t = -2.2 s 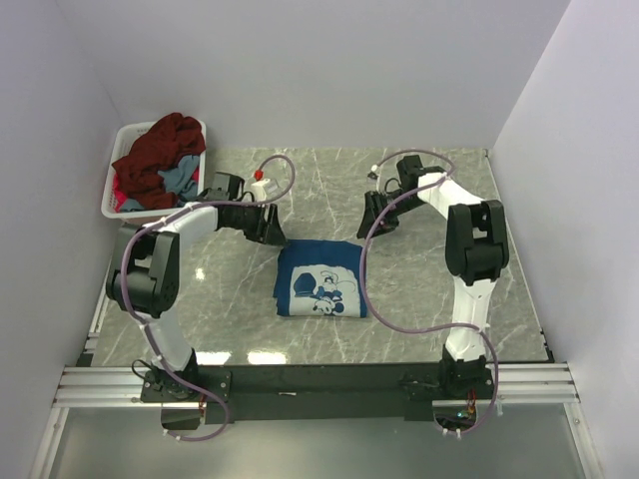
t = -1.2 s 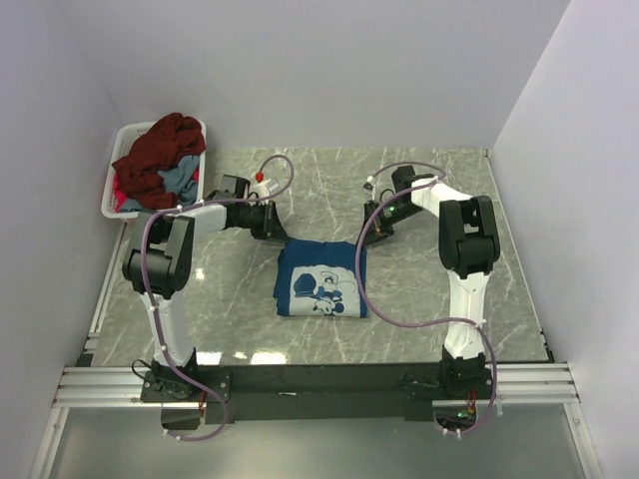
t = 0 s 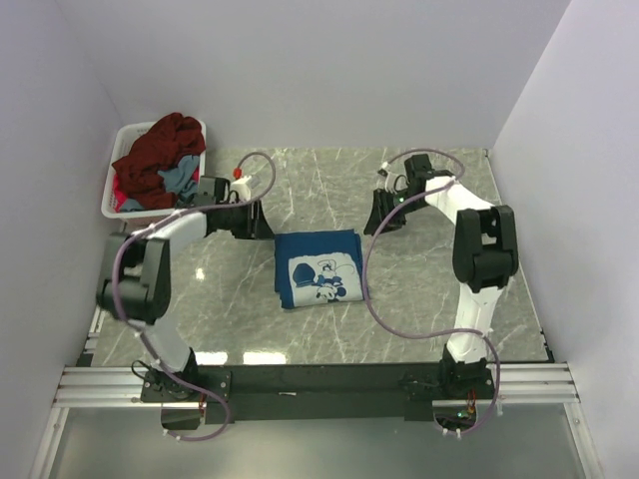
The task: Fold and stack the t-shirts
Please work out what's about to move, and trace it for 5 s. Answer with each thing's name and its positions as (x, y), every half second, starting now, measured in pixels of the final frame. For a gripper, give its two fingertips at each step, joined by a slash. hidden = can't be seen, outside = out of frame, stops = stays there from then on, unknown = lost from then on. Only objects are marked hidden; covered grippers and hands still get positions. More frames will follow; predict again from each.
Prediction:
folded blue Mickey t-shirt: (321, 268) (321, 268) (321, 268) (315, 264) (315, 263) (316, 263) (319, 262) (318, 262) (316, 261) (314, 256) (315, 253)
robot's left gripper: (267, 237)/(275, 237) (274, 262)/(280, 262) (281, 268)/(281, 268) (271, 260)/(276, 260) (275, 284)/(281, 284) (273, 287)/(276, 286) (303, 272)/(303, 272) (308, 293)/(308, 293) (300, 260)/(300, 260) (293, 237)/(293, 237) (270, 199)/(274, 199)
robot's right gripper: (364, 233)/(369, 234) (356, 256)/(360, 257) (357, 260)/(357, 260) (359, 251)/(364, 252) (357, 285)/(360, 286) (362, 282)/(363, 283) (341, 261)/(341, 261) (326, 291)/(326, 291) (334, 251)/(334, 251) (330, 238)/(330, 238) (348, 199)/(359, 205)

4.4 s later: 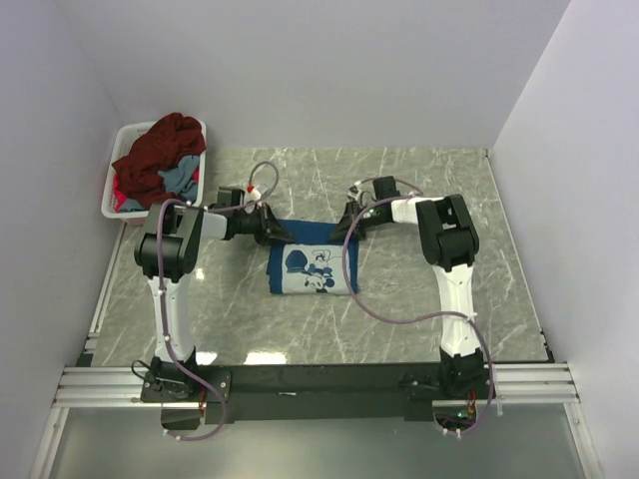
folded blue Mickey t-shirt: (313, 257) (315, 253) (315, 253) (327, 249) (403, 243) (453, 242) (457, 242) (460, 237) (461, 219) (462, 200) (463, 191)
robot's left gripper: (294, 239)/(294, 239) (275, 205)/(278, 204) (190, 187)/(222, 187) (184, 217)/(217, 213) (187, 218)/(219, 215) (193, 216)/(224, 214) (191, 211)/(223, 211) (190, 219)/(222, 218) stops
robot's right gripper: (329, 239)/(329, 239) (348, 202)/(358, 209) (300, 245)/(323, 236) (307, 269)/(331, 259) (409, 258)/(431, 250) (455, 260)/(475, 250) (445, 276)/(474, 276) (438, 283)/(468, 286) (440, 248)/(468, 252) (444, 226)/(471, 227) (445, 213)/(472, 212)

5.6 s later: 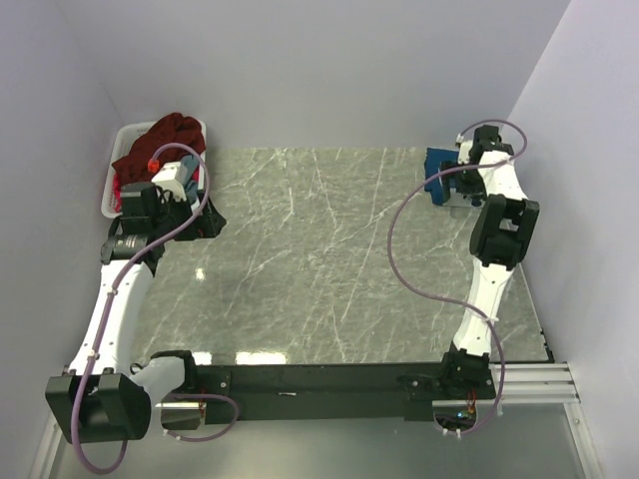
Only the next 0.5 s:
robot's left gripper: (193, 222)/(224, 220) (192, 208)/(223, 210)
robot's right gripper: (444, 201)/(471, 199) (435, 181)/(466, 177)

